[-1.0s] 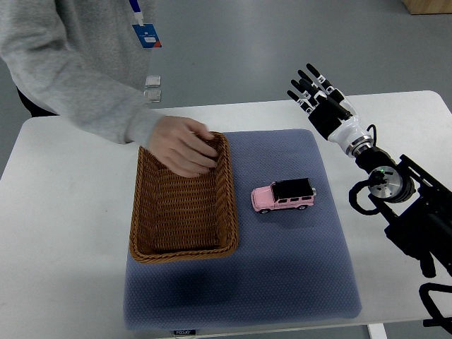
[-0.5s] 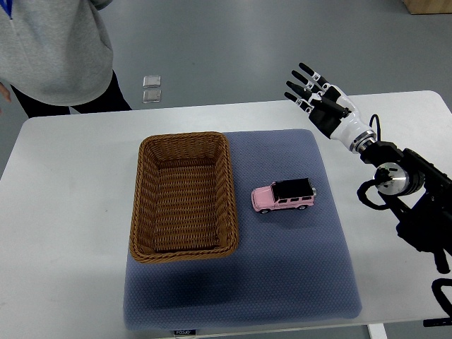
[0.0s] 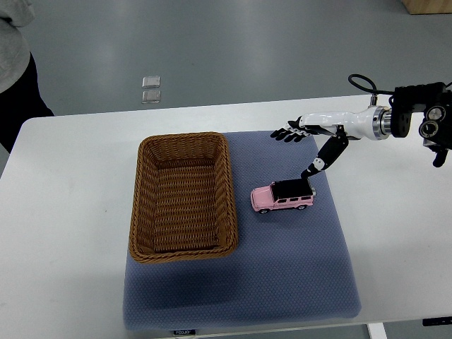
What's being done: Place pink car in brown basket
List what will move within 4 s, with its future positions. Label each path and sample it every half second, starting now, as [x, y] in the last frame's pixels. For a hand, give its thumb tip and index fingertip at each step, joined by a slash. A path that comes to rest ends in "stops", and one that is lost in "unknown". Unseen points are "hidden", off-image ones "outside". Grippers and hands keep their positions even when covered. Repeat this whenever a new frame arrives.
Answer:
pink toy car: [283, 196] [283, 196] [283, 196] [284, 193] [291, 155] [242, 148] [182, 177] [187, 186] [188, 186]
robot hand: [304, 175]/[276, 138] [302, 205]/[276, 168] [301, 208]/[277, 178] [301, 203]/[282, 177] [306, 163]/[290, 135] [256, 154]/[241, 126] [196, 183]/[175, 154] [210, 171]/[187, 134] [245, 79]/[252, 38]

